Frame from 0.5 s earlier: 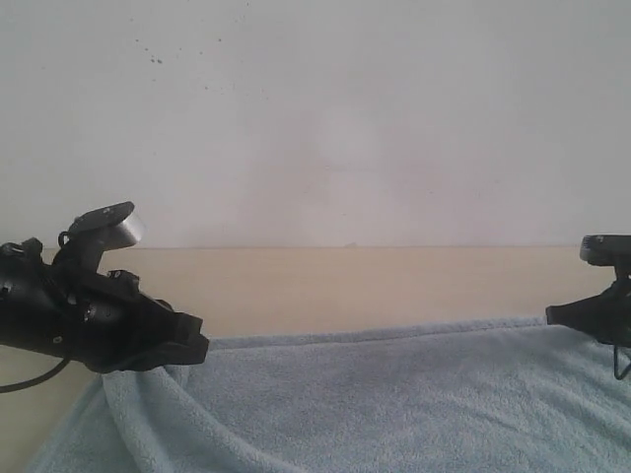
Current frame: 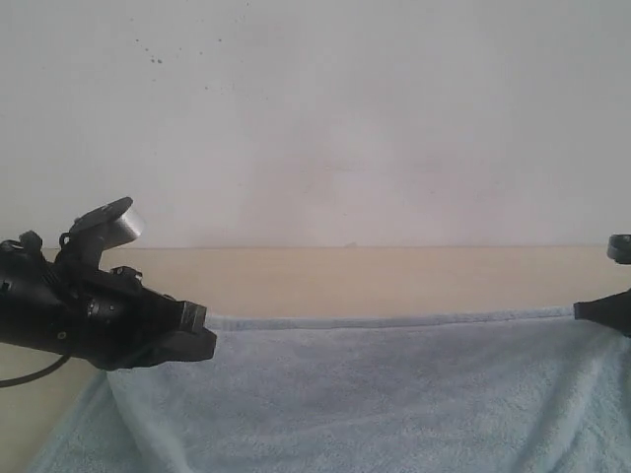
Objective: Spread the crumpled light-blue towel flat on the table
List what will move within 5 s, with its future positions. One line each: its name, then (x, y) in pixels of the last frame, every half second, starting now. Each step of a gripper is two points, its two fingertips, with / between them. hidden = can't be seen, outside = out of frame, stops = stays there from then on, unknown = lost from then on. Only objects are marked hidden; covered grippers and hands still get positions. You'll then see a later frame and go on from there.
robot's left gripper: (211, 347)/(214, 347) (217, 344)/(220, 344) (223, 318)/(226, 319) (29, 243)/(33, 243) outside outside outside stops
robot's right gripper: (629, 333)/(629, 333) outside outside (487, 217)/(487, 217) (578, 234)/(578, 234) outside outside outside outside outside outside

